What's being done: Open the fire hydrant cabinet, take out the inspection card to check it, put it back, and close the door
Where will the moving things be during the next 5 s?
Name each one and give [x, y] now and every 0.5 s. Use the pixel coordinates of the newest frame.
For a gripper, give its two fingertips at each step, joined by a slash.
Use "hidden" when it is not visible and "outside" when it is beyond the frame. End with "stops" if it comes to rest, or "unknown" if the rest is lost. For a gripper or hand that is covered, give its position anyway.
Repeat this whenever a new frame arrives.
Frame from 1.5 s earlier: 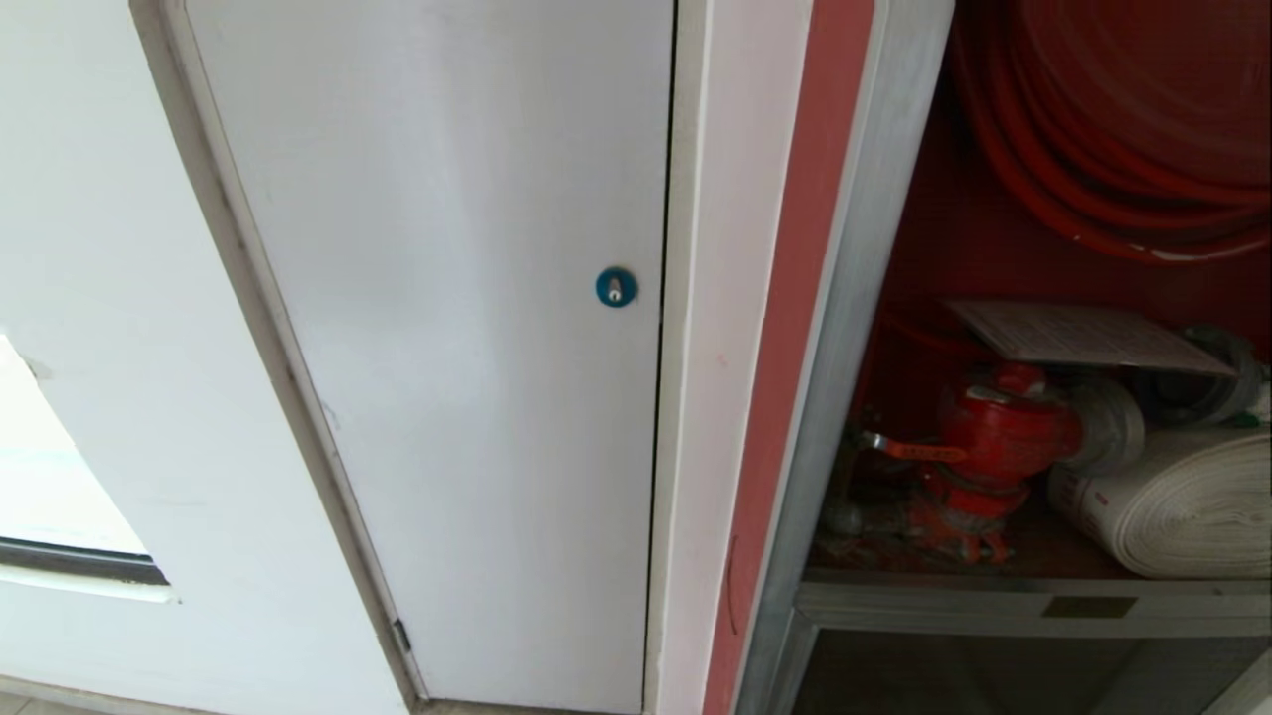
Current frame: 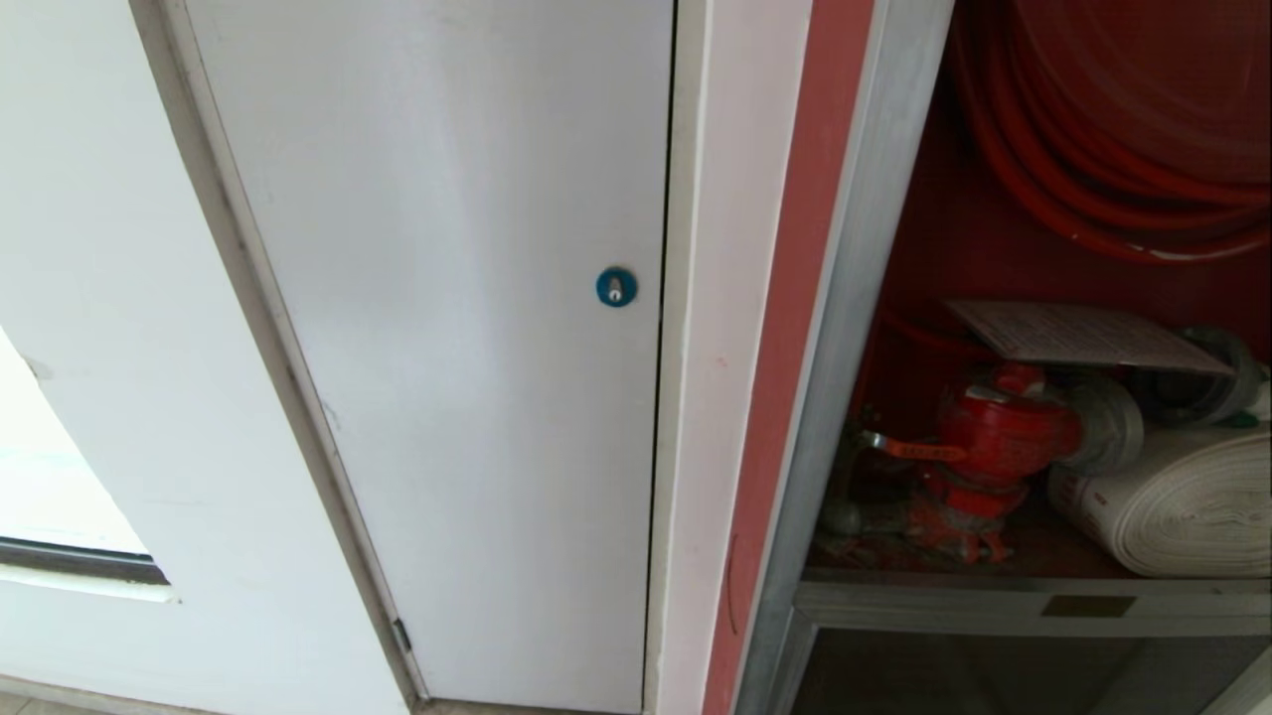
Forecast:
black robot gripper: outside outside outside outside outside [1144, 374]/[1153, 387] [1158, 358]/[1153, 398] [1172, 341]/[1153, 409] [1170, 329]/[1143, 412] [1146, 320]/[1121, 401] [1133, 323]/[1109, 387]

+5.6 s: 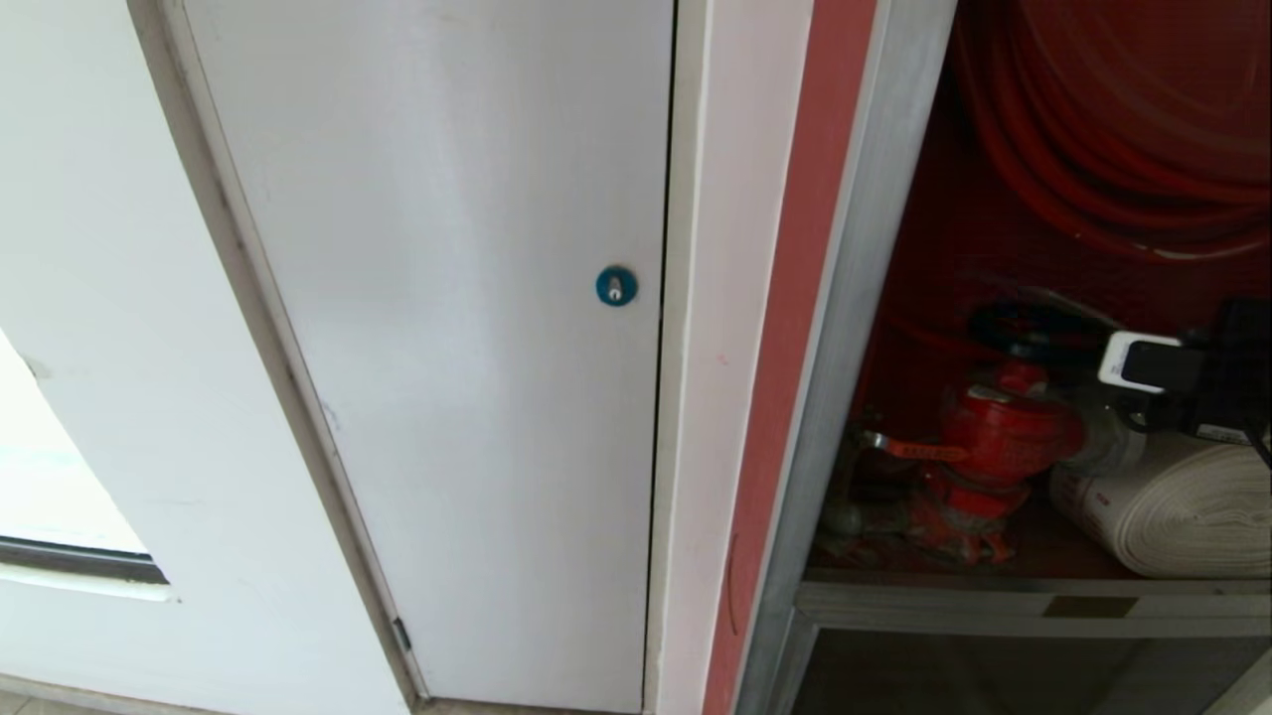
laminated inspection card: [1105, 322] [1120, 344] [1141, 373] [1186, 437] [1207, 438] [1201, 399] [1152, 336] [1077, 268] [1030, 209] [965, 251] [913, 317]
black robot gripper: [1113, 346]/[1109, 357] [1147, 362]/[1143, 374] [1216, 401]/[1212, 413] outside outside outside [1185, 528]/[1192, 520] [1091, 486]/[1100, 480] [1068, 451]/[1078, 447] [1014, 493]/[1024, 488] [964, 547]/[974, 540]

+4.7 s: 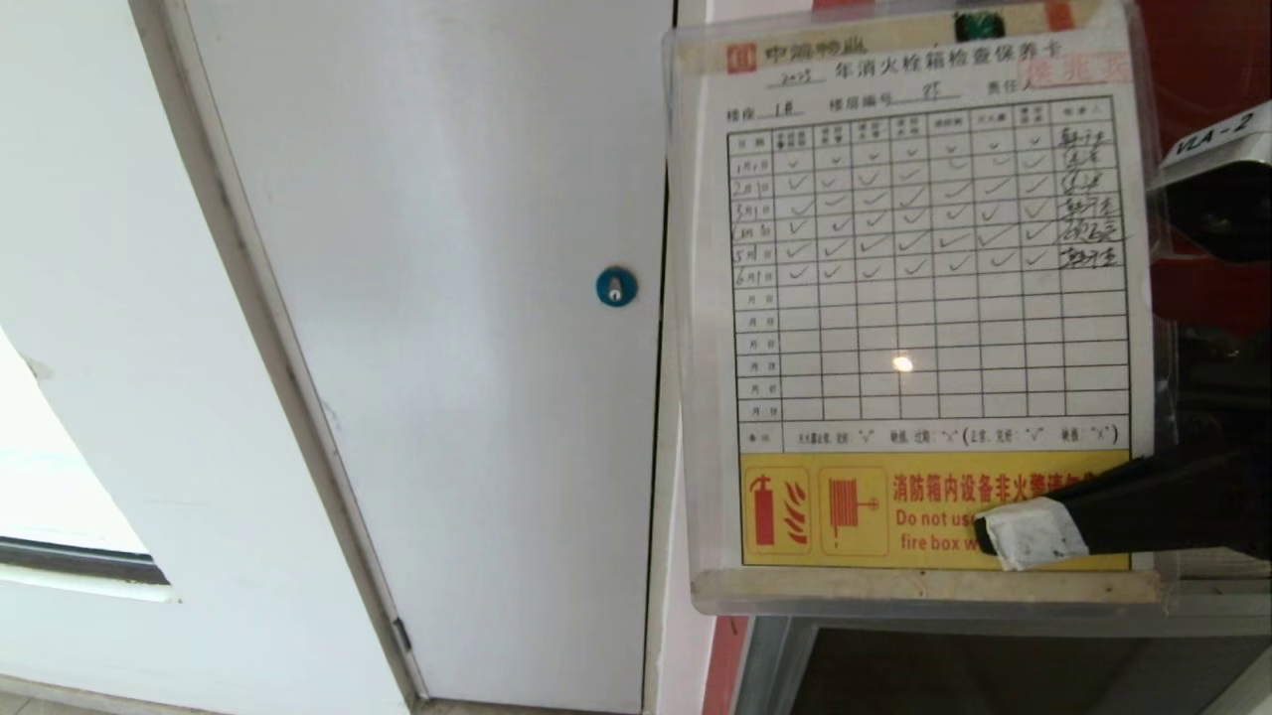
laminated inspection card: [924, 298] [904, 333] [883, 369] [871, 399] [895, 406] [917, 413] [927, 417] [936, 422] [929, 432] [919, 439] [933, 428]
black robot gripper: [976, 532]/[986, 526] [953, 560]/[963, 553] [930, 588]/[940, 579] [918, 617]/[928, 607] [947, 654]/[956, 643] [975, 690]/[983, 678] [988, 703]/[996, 692] [999, 713]/[1007, 705] [991, 713]/[999, 711] [977, 713]/[985, 713] [971, 698]/[979, 696]

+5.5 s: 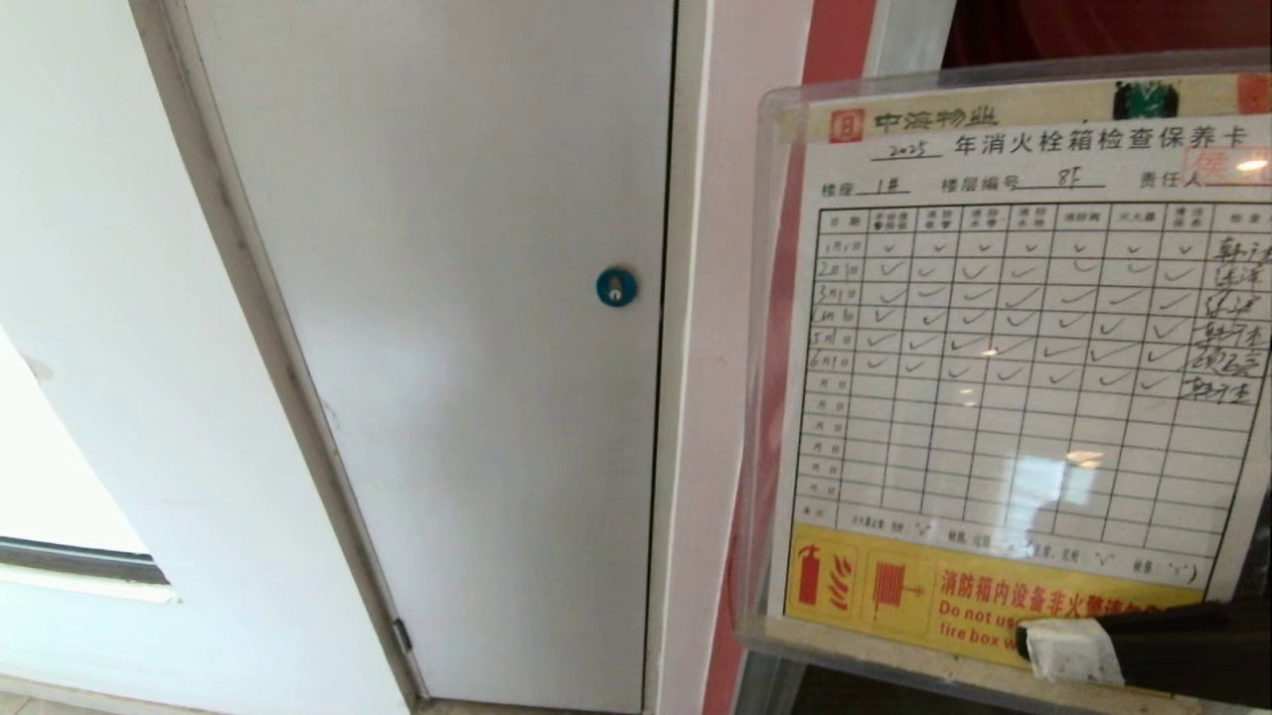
laminated inspection card: [1026, 389] [1088, 338] [1151, 286] [1186, 255] [1167, 264] [1148, 273] [1133, 276] [1118, 312] [1107, 314] [1098, 305] [1091, 300]
black robot gripper: [1018, 639]/[1026, 630] [1085, 554]/[1092, 545] [1152, 468]/[1158, 461] [1198, 398]/[1202, 392] [1201, 361]/[1202, 353] [1204, 323]/[1202, 314] [1198, 294]/[1196, 284] [1169, 330]/[1167, 318] [1143, 330]/[1141, 318] [1125, 322]/[1125, 310] [1112, 318]/[1112, 306]

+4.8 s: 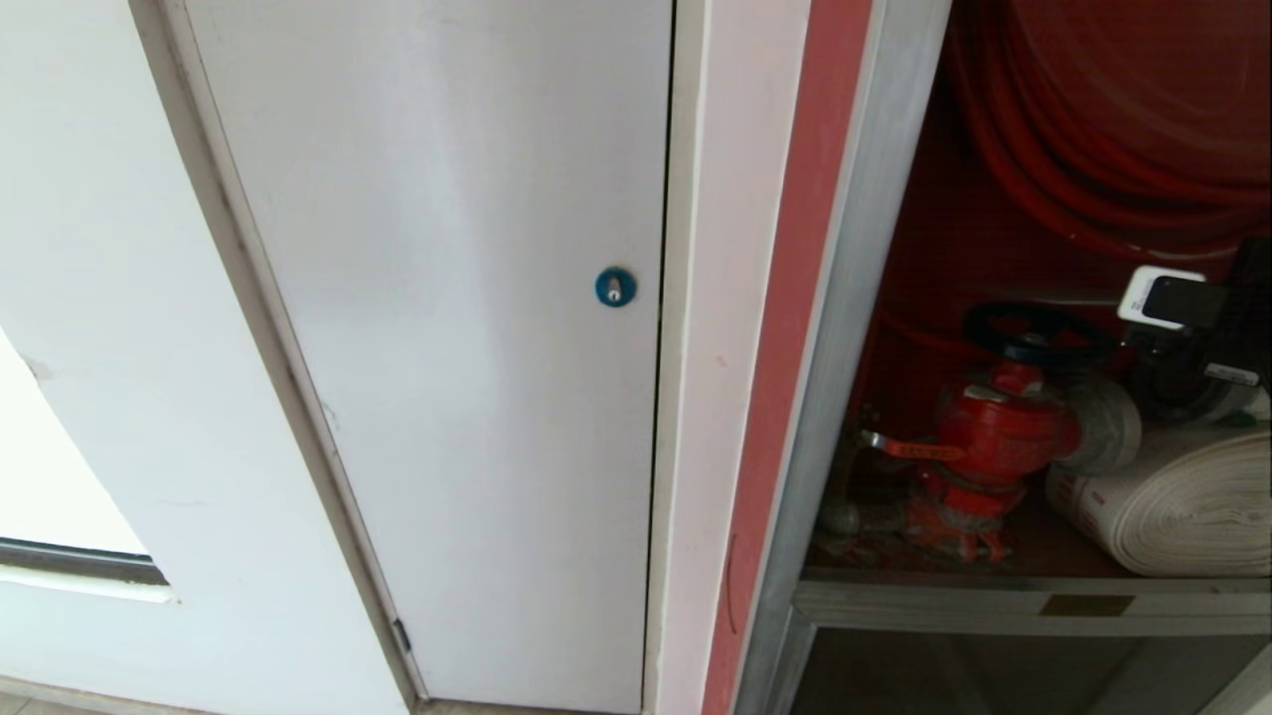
laminated inspection card: [1093, 300] [1089, 305] [1087, 326] [1090, 334] stops
black robot gripper: [1115, 318]/[1115, 306] [1108, 325]/[1109, 310] [1102, 358]/[1114, 317] [1108, 379]/[1132, 304] [1136, 391]/[1164, 307] [1184, 409]/[1210, 325] outside outside outside outside outside

